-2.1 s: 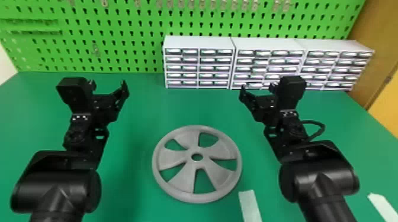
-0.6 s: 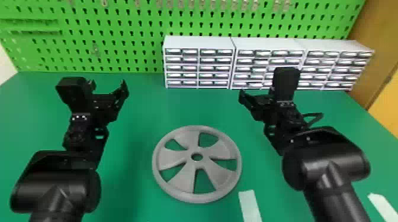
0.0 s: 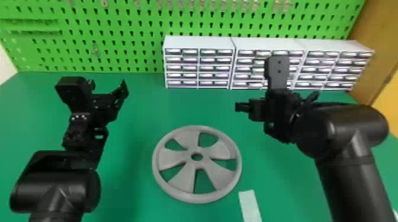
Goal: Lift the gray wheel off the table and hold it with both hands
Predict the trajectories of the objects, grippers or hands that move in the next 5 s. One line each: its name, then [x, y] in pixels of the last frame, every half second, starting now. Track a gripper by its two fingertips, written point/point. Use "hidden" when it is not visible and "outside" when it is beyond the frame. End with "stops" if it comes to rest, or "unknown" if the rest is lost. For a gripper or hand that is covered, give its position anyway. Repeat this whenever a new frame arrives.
robot's left gripper: [97, 79]/[124, 79] [98, 78]/[125, 78] [97, 76]/[125, 77] [99, 74]/[126, 75] stops
robot's right gripper: [240, 102]/[265, 102] [233, 126]/[260, 127] [226, 144]/[252, 144] [227, 150]/[253, 150] [226, 153]/[252, 152] [225, 153]/[251, 152] [223, 155]/[248, 155] [221, 159]/[245, 159] [225, 162]/[243, 162] [232, 162]/[236, 162] [233, 162]/[236, 162]

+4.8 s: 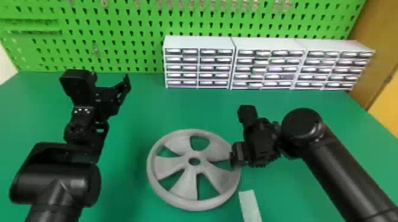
gray five-spoke wheel: [193, 168] [192, 165] [186, 151] [181, 130] [184, 107] [187, 85] [187, 73] [189, 72] [184, 67] [180, 66] [177, 66]
robot's left gripper: [100, 72]/[127, 73] [99, 71]/[127, 73] [99, 71]/[126, 73] [99, 69]/[127, 70] [103, 72]/[131, 72] [112, 81]/[140, 81] [118, 85]/[145, 85] [119, 87]/[146, 87] [120, 99]/[143, 97] [123, 94]/[145, 92] [125, 92]/[147, 89]
robot's right gripper: [233, 162]/[236, 162] [232, 160]/[236, 160] [225, 145]/[228, 145] [220, 121]/[223, 121] [223, 97]/[226, 97] [231, 77]/[234, 77] [233, 67]/[236, 67] [235, 68]/[239, 68] [232, 64]/[236, 64] [227, 62]/[231, 62] [226, 62]/[230, 62]

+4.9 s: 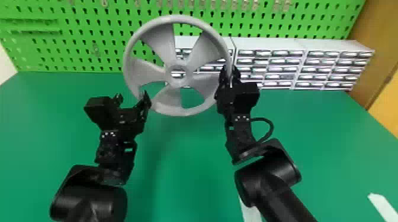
robot's left gripper: [124, 92]/[146, 90] [125, 90]/[147, 87] [133, 88]/[141, 87] [133, 88]/[139, 87] [131, 87]/[136, 85] [127, 86]/[131, 85] [124, 86]/[128, 84] [122, 84]/[125, 83] stops

